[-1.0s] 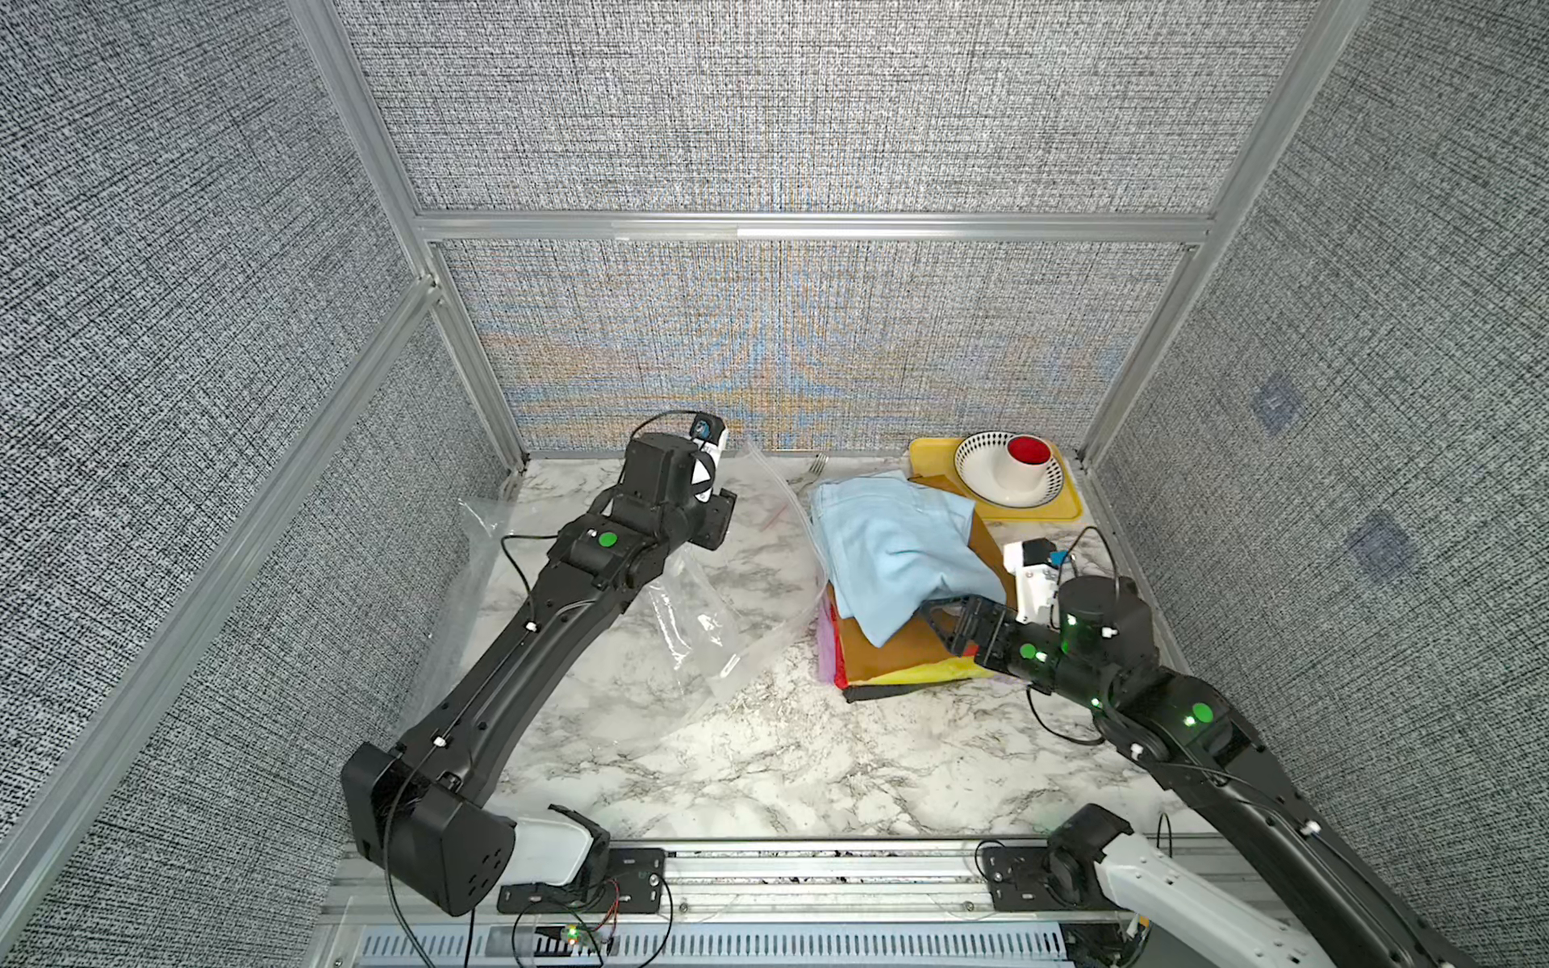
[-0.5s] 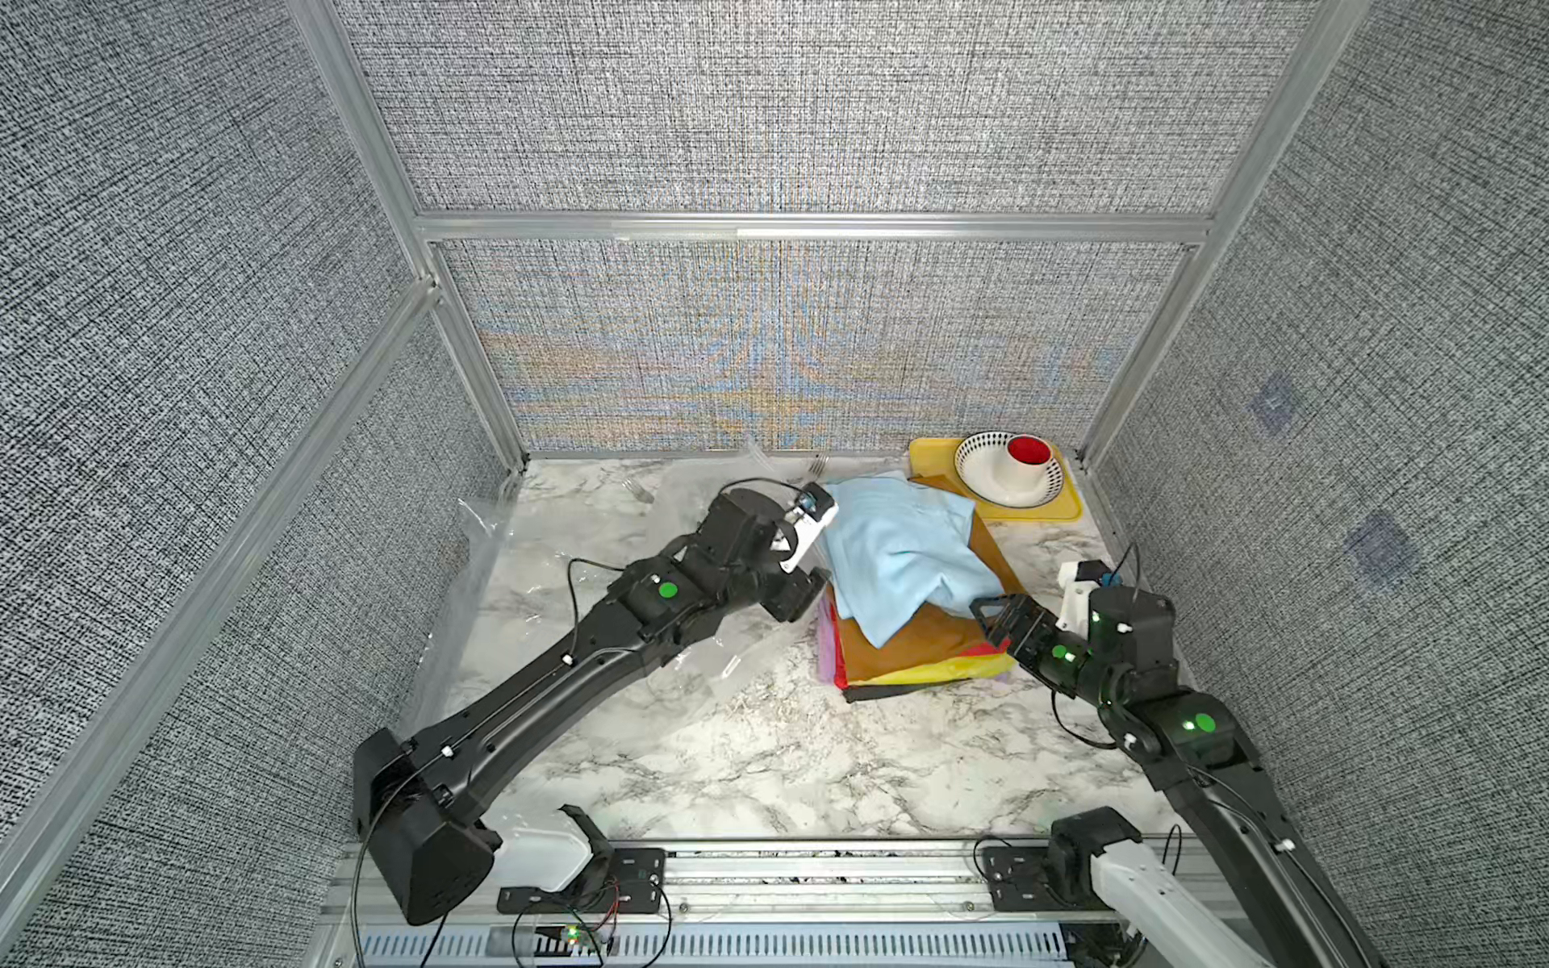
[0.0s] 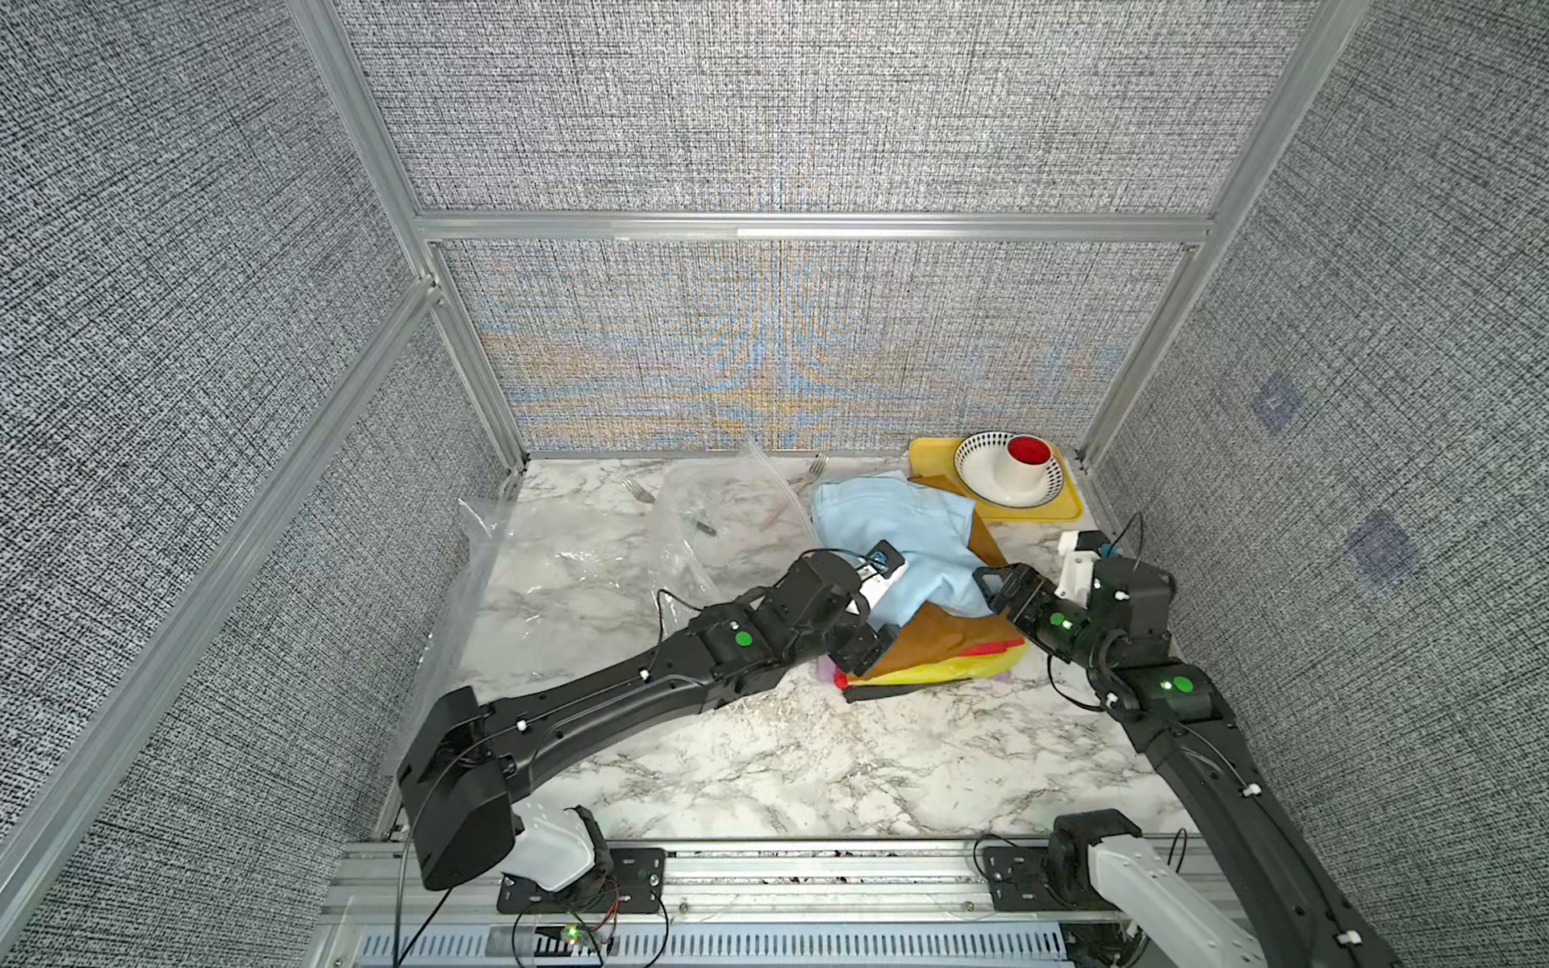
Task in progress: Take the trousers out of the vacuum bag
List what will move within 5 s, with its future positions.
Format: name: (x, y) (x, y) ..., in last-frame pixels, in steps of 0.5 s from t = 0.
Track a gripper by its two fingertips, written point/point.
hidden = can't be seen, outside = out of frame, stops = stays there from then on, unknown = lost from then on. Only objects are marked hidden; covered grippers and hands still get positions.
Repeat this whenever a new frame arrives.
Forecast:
robot's left gripper: (857, 587)/(896, 628) (861, 583)/(905, 622) (861, 590)/(872, 599) (840, 596)/(846, 604) (831, 599)/(836, 607) (832, 599)/(837, 607) (831, 599)/(836, 607) (836, 595)/(842, 603) (878, 592)/(882, 601) (880, 589)/(883, 598) (883, 603)/(886, 613)
robot's right gripper: (976, 572)/(1007, 597) (966, 577)/(995, 599) (964, 580)/(984, 601) (965, 530)/(993, 553) (956, 493)/(986, 506) (951, 495)/(970, 502) (956, 505)/(959, 506) (962, 463)/(963, 463) (963, 444)/(964, 445) (967, 449)/(968, 450) (973, 466)/(974, 466)

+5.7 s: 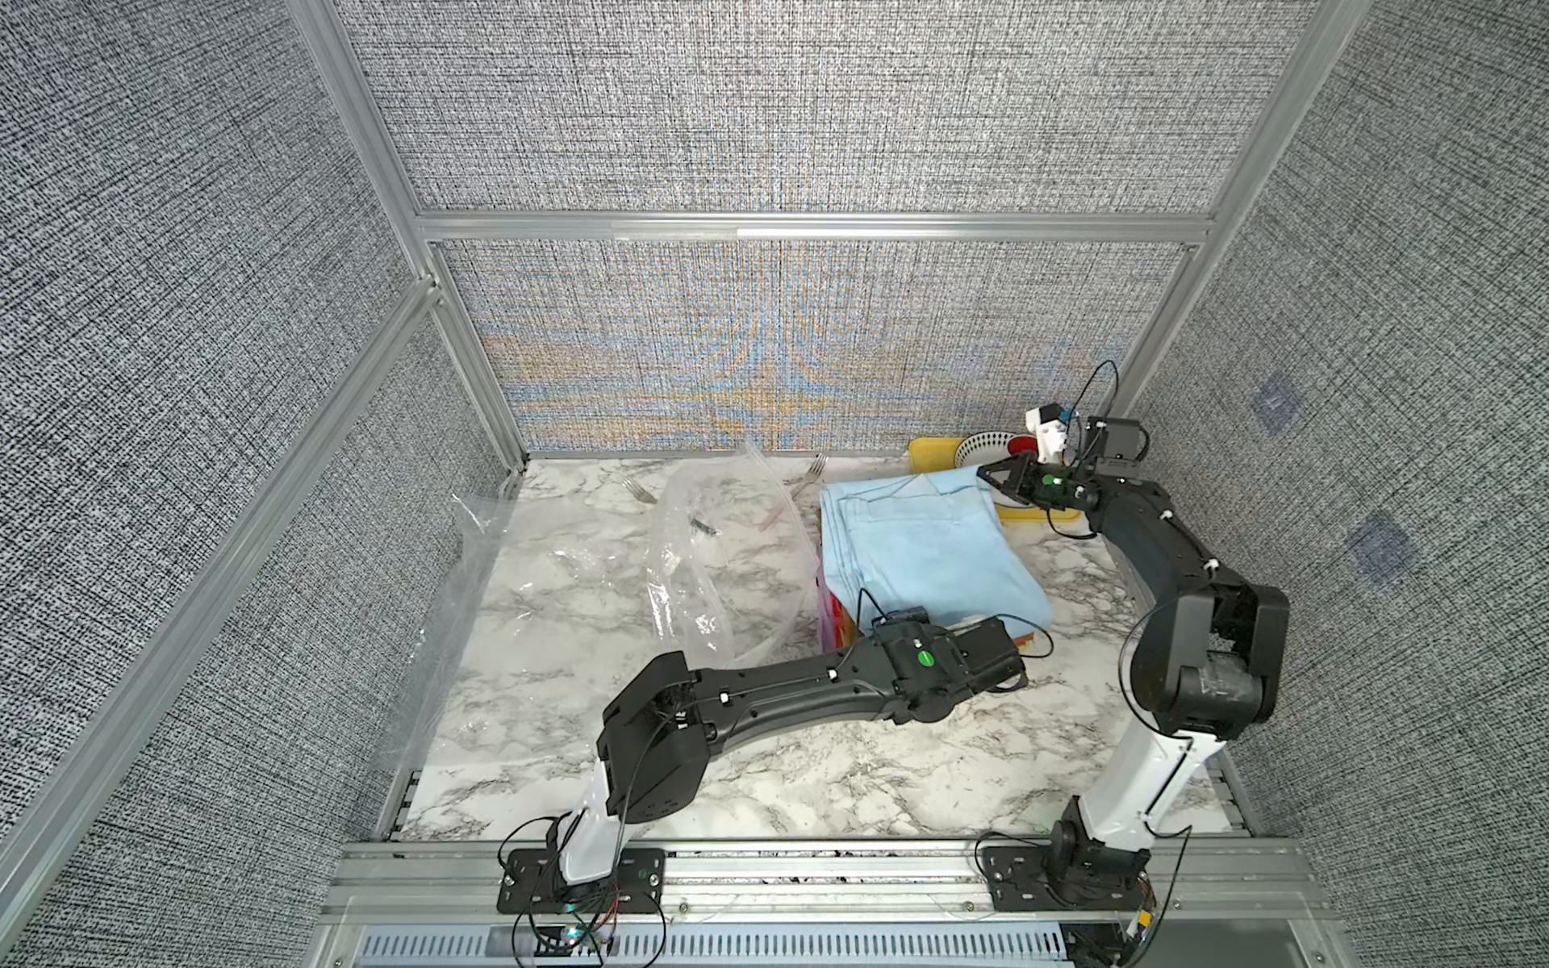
robot's left gripper: (895, 614)/(905, 650) (865, 575)/(901, 627) (737, 505)/(805, 543) (570, 507)/(646, 510) (539, 564)/(604, 557) (558, 584)/(618, 579) (574, 578)/(634, 575) stops
robot's right gripper: (982, 470)/(983, 470) (993, 444)/(1009, 448) (959, 463)/(992, 463) (983, 481)/(1040, 479) (1055, 515)/(1118, 526) (1031, 562)/(1088, 572) (990, 556)/(1047, 555) (981, 568)/(1038, 565) (986, 575)/(1043, 573) stops

